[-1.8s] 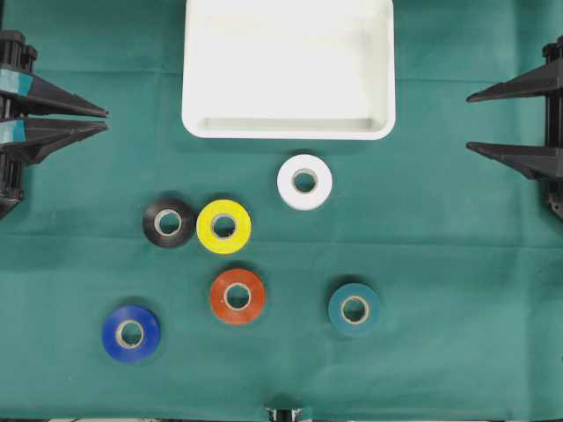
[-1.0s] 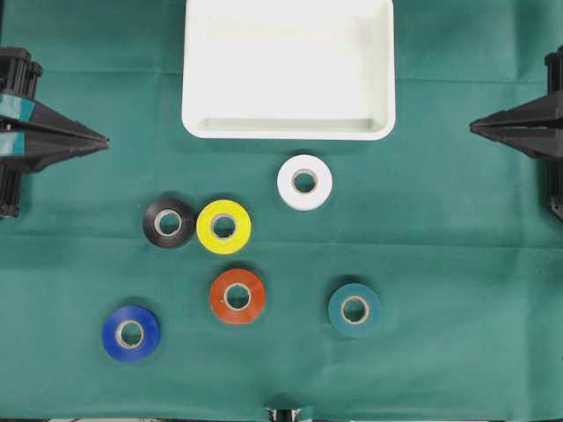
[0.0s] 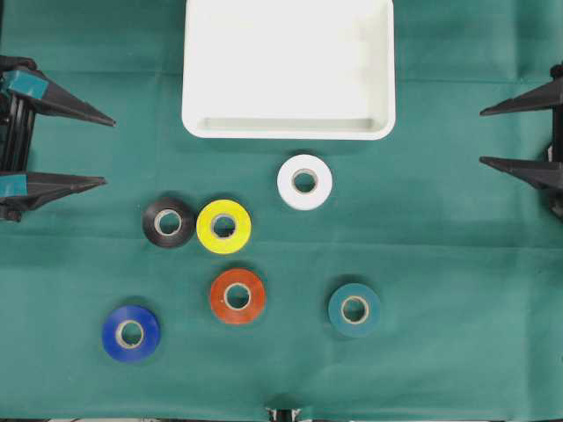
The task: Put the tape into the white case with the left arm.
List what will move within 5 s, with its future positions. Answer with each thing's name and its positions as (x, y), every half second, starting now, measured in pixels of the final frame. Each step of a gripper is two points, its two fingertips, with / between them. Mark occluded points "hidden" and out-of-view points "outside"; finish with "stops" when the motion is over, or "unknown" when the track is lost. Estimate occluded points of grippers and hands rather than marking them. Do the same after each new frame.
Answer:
robot's left gripper: (110, 114)/(97, 189) (120, 120)/(108, 193) (167, 134)/(158, 202) (207, 151)/(200, 213) (215, 149)/(209, 212) (216, 149)/(209, 211) (219, 150)/(212, 212) (242, 161)/(236, 220) (273, 169)/(267, 226) (296, 177)/(290, 232) (309, 182)/(304, 236)
robot's right gripper: (492, 176)/(489, 96) (493, 189)/(490, 118) (492, 195)/(489, 128) (493, 195)/(491, 128) (494, 199)/(491, 131) (493, 194)/(490, 122) (493, 195)/(490, 125) stops

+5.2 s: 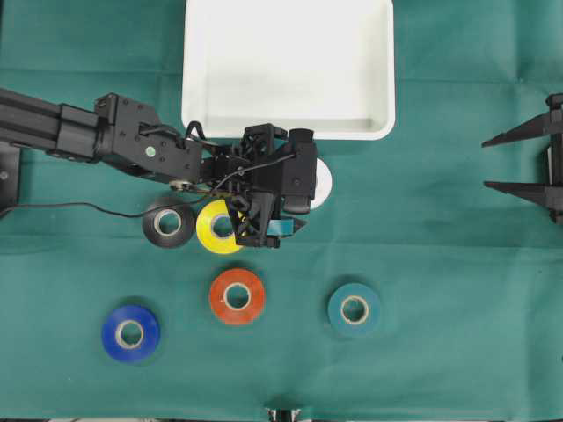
white tape roll: (304, 182) (304, 182) (304, 192) (305, 192) (310, 145) (336, 103) (342, 97) stops
robot's left gripper: (310, 175)/(307, 228) (309, 190)/(308, 209) (307, 196)/(306, 211) (308, 209)/(305, 226) (317, 156)/(315, 173) (348, 110)/(348, 127) (357, 101)/(357, 117) (356, 86)/(357, 134) (345, 89)/(345, 136) (283, 136)/(276, 187) (242, 145)/(234, 198)

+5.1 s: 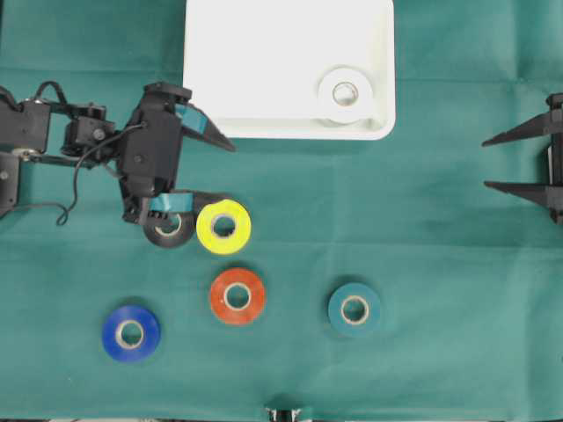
red tape roll: (238, 296) (238, 296) (238, 296) (238, 296) (238, 296) (238, 296) (238, 296) (238, 296) (238, 296) (238, 294) (227, 280)
robot's left gripper: (235, 146)/(227, 198) (218, 147)/(209, 200) (216, 152)/(206, 205) (222, 201)/(205, 252) (243, 224)/(225, 273) (257, 244)/(237, 290) (262, 252)/(243, 295) (263, 253)/(244, 296) (262, 264)/(249, 292) (255, 273)/(248, 287) (246, 268)/(239, 284)

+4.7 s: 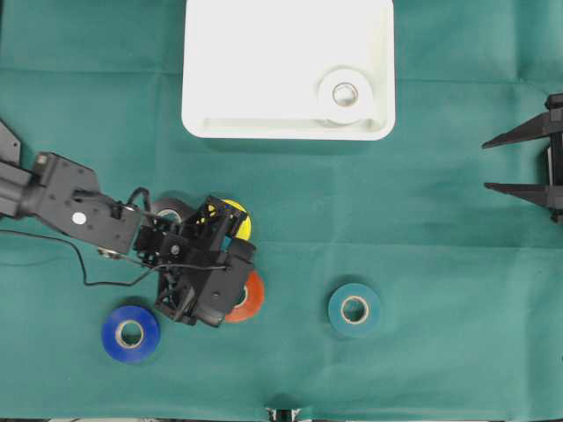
red tape roll: (236, 294) (221, 269) (217, 196) (221, 149) (224, 103) (226, 75) (227, 75) stops
robot's left gripper: (254, 273)/(247, 287) (237, 244)/(230, 260) (232, 169)/(227, 185) (228, 80)/(227, 97) (228, 43)/(230, 60) (231, 45)/(232, 61) (229, 36)/(231, 71) (227, 27)/(230, 82) (213, 32)/(216, 91) (172, 54)/(176, 115) (132, 93)/(130, 157)

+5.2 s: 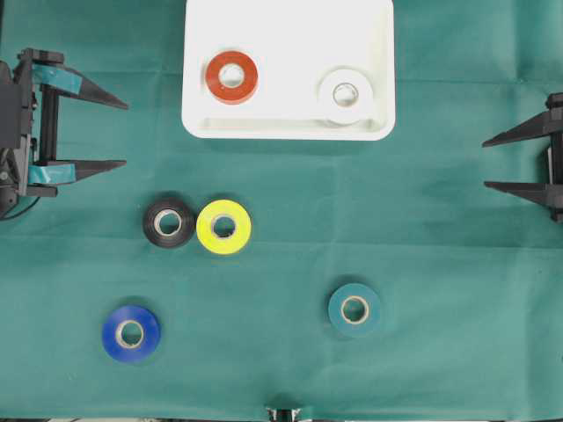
blue tape roll: (131, 333) (131, 333) (131, 333) (131, 333) (131, 333) (131, 333) (131, 333) (133, 332) (137, 331) (143, 340) (151, 349)
robot's left gripper: (126, 101)/(123, 165) (128, 140)/(115, 201) (123, 177)/(102, 235) (129, 208)/(104, 261) (142, 248)/(111, 298) (153, 271)/(123, 320) (164, 287)/(134, 335) (166, 292)/(136, 339) (157, 310)/(148, 323) (162, 320)/(153, 334) (170, 331)/(161, 346)

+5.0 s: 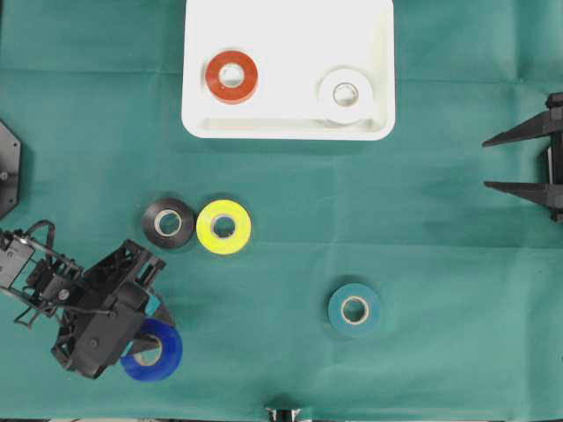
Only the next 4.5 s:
blue tape roll: (150, 350) (189, 298) (230, 217) (265, 139) (282, 76) (288, 41) (290, 40) (292, 35) stops
robot's left gripper: (170, 331)/(160, 346) (204, 281)/(197, 297) (242, 199)/(237, 216) (278, 107)/(277, 124) (290, 42)/(292, 58) (290, 8)/(294, 23) (290, 10)/(294, 26) outside/(296, 48) outside/(279, 58) (232, 35)/(238, 96)

